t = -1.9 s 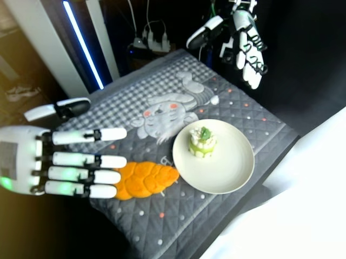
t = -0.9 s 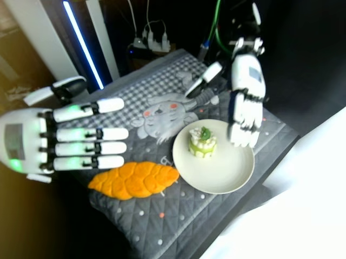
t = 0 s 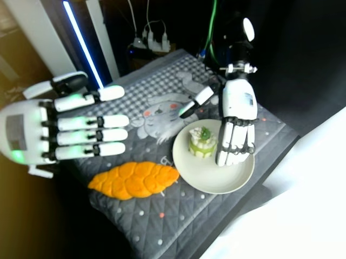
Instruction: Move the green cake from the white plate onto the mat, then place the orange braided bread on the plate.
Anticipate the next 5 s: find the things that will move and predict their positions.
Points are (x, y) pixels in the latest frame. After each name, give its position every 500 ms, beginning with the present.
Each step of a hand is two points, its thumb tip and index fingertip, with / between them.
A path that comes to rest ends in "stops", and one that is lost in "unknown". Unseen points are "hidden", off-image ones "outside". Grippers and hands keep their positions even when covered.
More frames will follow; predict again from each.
green cake: (203, 142) (203, 142) (205, 136) (207, 130) (201, 95) (185, 79) (177, 87) (171, 93) (167, 102) stops
left robot hand: (87, 78)/(124, 91) (86, 75)/(124, 91) (86, 75)/(124, 90) (86, 75)/(124, 90) (88, 75)/(125, 89) (88, 74)/(126, 88) (88, 74)/(126, 88) (86, 74)/(124, 89) (88, 85)/(124, 103) (91, 118)/(123, 149) (97, 144)/(131, 200)
right robot hand: (181, 116)/(220, 165) (176, 118)/(216, 166) (185, 119)/(211, 154) (194, 121)/(206, 141) (191, 83)/(199, 107) (177, 67)/(180, 91) (169, 75)/(172, 100) (164, 79)/(167, 107) (161, 70)/(183, 105) (164, 59)/(195, 91) (168, 40)/(208, 64)

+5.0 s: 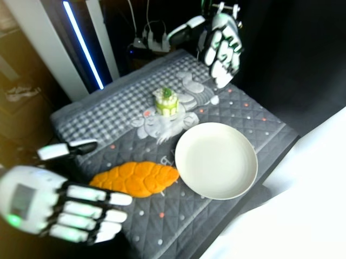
orange braided bread: (134, 180) (134, 180) (134, 180) (134, 180) (130, 179) (120, 177) (124, 163) (152, 150) (181, 157) (205, 160) (217, 165)
left robot hand: (97, 144)/(131, 200) (127, 130)/(177, 169) (125, 139)/(173, 177) (122, 147)/(169, 179) (122, 159)/(163, 178) (118, 163)/(149, 176) (123, 147)/(150, 157) (155, 131)/(182, 138) (191, 140)/(215, 146) (219, 142)/(241, 148) (227, 136)/(255, 142)
right robot hand: (168, 40)/(208, 64) (169, 40)/(200, 50) (175, 41)/(206, 49) (176, 42)/(211, 50) (176, 43)/(213, 49) (177, 44)/(212, 50) (178, 44)/(213, 51) (177, 44)/(211, 53) (169, 47)/(196, 57) (163, 51)/(185, 55) (162, 52)/(181, 55)

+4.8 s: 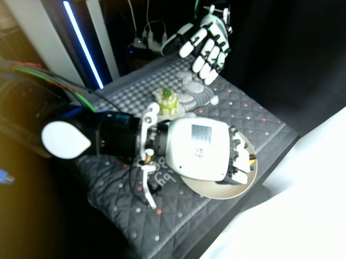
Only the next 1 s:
orange braided bread: (212, 160) (223, 173) (224, 173)
left robot hand: (227, 141)/(247, 146) (227, 127)/(268, 137) (217, 101)/(250, 107)
right robot hand: (163, 53)/(182, 56) (160, 49)/(181, 54) (161, 45)/(189, 52)

